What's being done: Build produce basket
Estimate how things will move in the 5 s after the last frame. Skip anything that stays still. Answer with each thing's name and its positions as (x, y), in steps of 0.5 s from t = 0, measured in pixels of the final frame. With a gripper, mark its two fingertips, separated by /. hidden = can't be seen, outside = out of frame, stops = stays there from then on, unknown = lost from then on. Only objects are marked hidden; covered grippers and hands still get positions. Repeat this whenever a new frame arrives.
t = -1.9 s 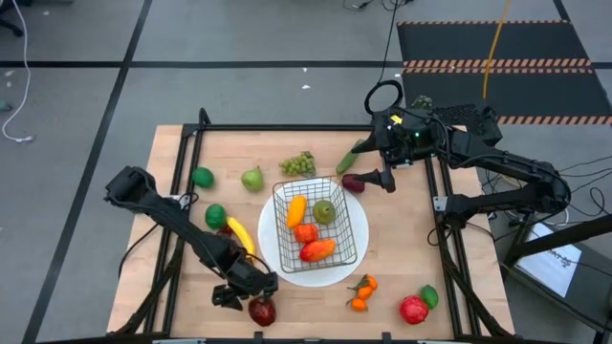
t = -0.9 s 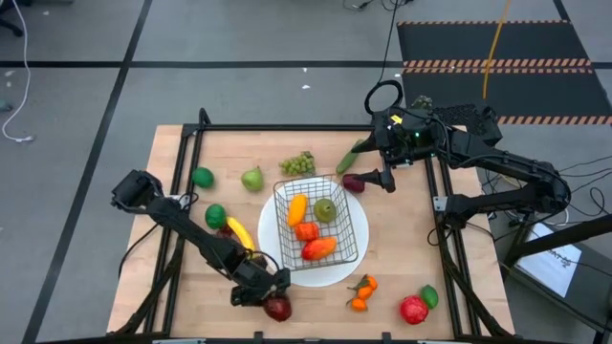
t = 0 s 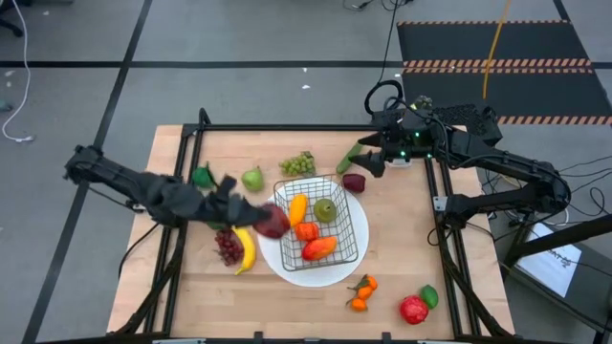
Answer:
dark red apple: (271, 221) (260, 171) (259, 148) (254, 135) (252, 131) (258, 137) (274, 155) (278, 161) (292, 175) (306, 195) (318, 213)
robot's left gripper: (267, 219)/(272, 215) (258, 166)/(259, 171) (255, 135)/(259, 156) (246, 120)/(257, 150) (245, 117)/(254, 146) (255, 128)/(256, 144) (273, 152)/(269, 153) (277, 160)/(274, 159) (291, 165)/(292, 185) (313, 194)/(315, 219) (320, 199)/(323, 223)
robot's right gripper: (349, 158)/(358, 143) (343, 171)/(347, 157) (341, 175)/(344, 165) (341, 174)/(344, 165) (342, 177)/(345, 165) (344, 182)/(345, 167) (345, 185)/(346, 169) (345, 185)/(346, 169) (344, 181)/(346, 167) (353, 171)/(355, 163) (370, 147)/(372, 142)

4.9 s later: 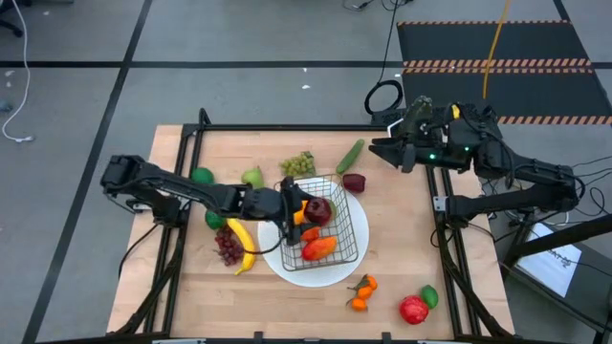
dark red apple: (318, 211) (322, 220) (327, 229) (329, 233) stops
robot's left gripper: (318, 199)/(321, 223) (323, 213)/(324, 236) (323, 211)/(325, 236) (314, 193)/(321, 216) (292, 159)/(304, 170) (259, 157)/(271, 171) (253, 160)/(266, 173) (252, 159)/(266, 169) (255, 158)/(271, 167) (259, 157)/(275, 166) (260, 158)/(276, 168)
robot's right gripper: (369, 147)/(372, 142) (367, 150)/(371, 142) (367, 152)/(373, 142) (369, 156)/(372, 143) (360, 164)/(366, 149) (359, 176)/(367, 162) (357, 187)/(360, 167) (355, 189)/(357, 168) stops

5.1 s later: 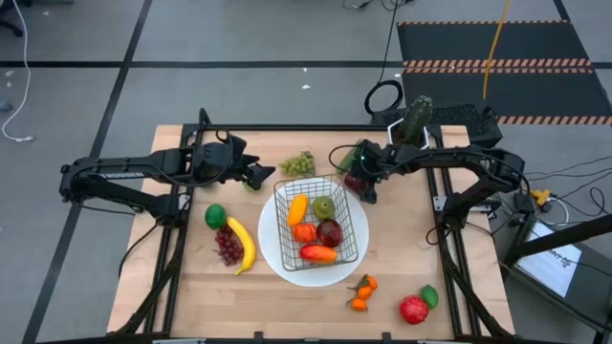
dark purple wax apple: (355, 182) (357, 180) (361, 170) (355, 161) (365, 134) (371, 118) stops
robot's left gripper: (260, 159)/(276, 168) (260, 159)/(276, 169) (260, 159)/(276, 170) (273, 167)/(282, 180) (280, 163)/(286, 179) (282, 157)/(286, 173) stops
robot's right gripper: (356, 193)/(358, 174) (357, 192)/(361, 176) (358, 182)/(365, 169) (351, 171)/(354, 164) (365, 141)/(357, 134) (371, 123)/(365, 115) (369, 127)/(367, 113) (370, 125)/(365, 114) (369, 117)/(362, 118) stops

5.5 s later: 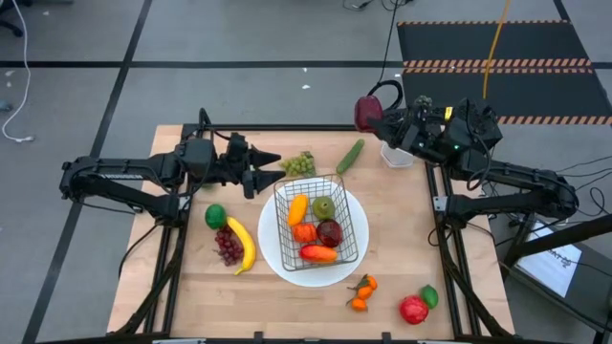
dark purple wax apple: (368, 114) (369, 114) (370, 115) (369, 116) (367, 119) (357, 139) (326, 171) (317, 194) (312, 210) (311, 218) (311, 218)
robot's left gripper: (282, 157)/(286, 173) (281, 156)/(286, 171) (281, 156)/(286, 171) (281, 156)/(286, 171) (278, 158)/(283, 173) (278, 160)/(282, 175) (278, 160)/(282, 175) (277, 166)/(282, 183) (277, 169)/(281, 185) (276, 175)/(280, 192) (270, 194)/(275, 212)
robot's right gripper: (367, 119)/(362, 118) (365, 122)/(363, 115) (362, 128)/(367, 110) (360, 131)/(369, 107) (361, 129)/(367, 110) (360, 149)/(357, 133) (324, 182)/(323, 169) (310, 205)/(319, 198) (309, 215)/(319, 209) (308, 215)/(320, 208) (312, 197)/(320, 189)

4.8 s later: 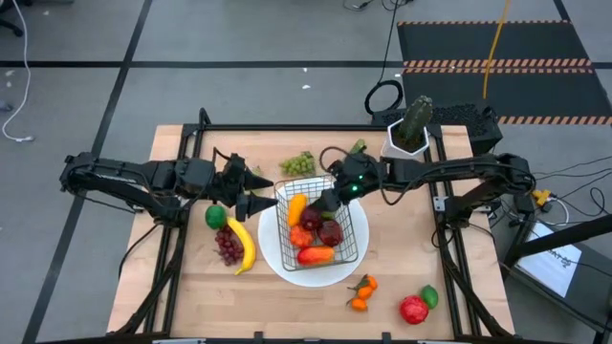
robot's left gripper: (274, 185)/(278, 203) (262, 203)/(269, 220) (245, 207)/(258, 222) (237, 201)/(256, 210) (219, 196)/(240, 204) (205, 199)/(228, 204) (206, 202)/(229, 205) (222, 199)/(243, 200) (208, 208)/(230, 212) (207, 213)/(228, 217) (210, 213)/(224, 217)
robot's right gripper: (309, 206)/(319, 199) (323, 184)/(329, 174) (334, 176)/(341, 164) (335, 179)/(342, 167) (337, 173)/(344, 160) (342, 157)/(350, 145) (349, 139)/(358, 126) (353, 144)/(361, 134) (349, 153)/(357, 146) (342, 161)/(349, 154) (338, 165)/(344, 158)

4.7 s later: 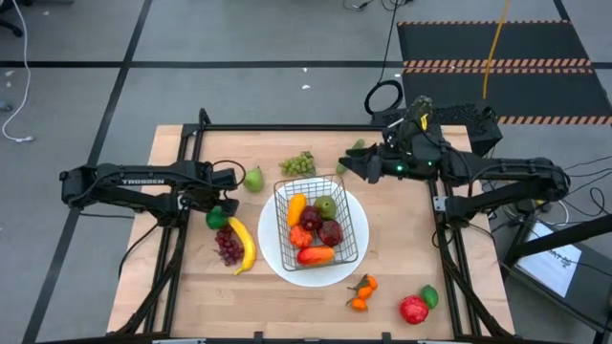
green lime: (217, 217) (227, 211) (251, 177) (271, 134) (273, 119) (270, 111) (269, 105) (269, 103) (269, 102) (269, 101) (270, 107)
robot's left gripper: (207, 212)/(226, 216) (217, 209)/(232, 213) (246, 174)/(257, 176) (270, 130)/(270, 128) (269, 104)/(262, 105) (268, 102)/(262, 107) (266, 96)/(265, 112) (263, 92)/(267, 117) stops
robot's right gripper: (339, 159)/(346, 152) (337, 168)/(343, 160) (336, 178)/(344, 165) (351, 185)/(353, 168) (371, 186)/(370, 164) (373, 186)/(371, 163) (370, 177)/(372, 155) (366, 165)/(373, 147) (359, 164)/(368, 148) stops

